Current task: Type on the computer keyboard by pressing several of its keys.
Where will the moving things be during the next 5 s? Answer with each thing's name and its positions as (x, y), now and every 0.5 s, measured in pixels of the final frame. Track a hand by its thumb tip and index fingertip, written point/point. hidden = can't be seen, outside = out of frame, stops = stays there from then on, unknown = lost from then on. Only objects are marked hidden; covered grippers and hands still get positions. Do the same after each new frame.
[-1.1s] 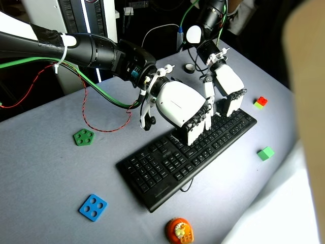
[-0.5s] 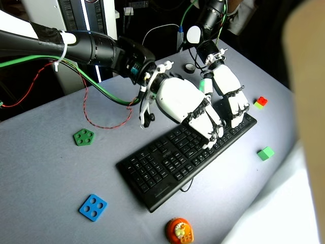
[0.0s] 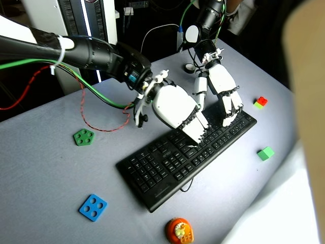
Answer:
left white robot hand: (183, 120)/(207, 131) (189, 122)/(211, 132) (191, 121)/(212, 132) (192, 121)/(213, 131) (193, 121)/(213, 131) (193, 121)/(214, 131) (193, 120)/(214, 131) (191, 120)/(212, 131) (180, 119)/(207, 134) (168, 118)/(197, 135) (158, 118)/(188, 137)
right white robot hand: (200, 109)/(225, 126) (202, 111)/(225, 126) (204, 112)/(225, 124) (207, 112)/(225, 124) (209, 112)/(228, 125) (211, 112)/(232, 125) (212, 112)/(234, 127) (210, 115)/(236, 129) (208, 115)/(246, 126) (215, 109)/(252, 122) (223, 94)/(260, 109)

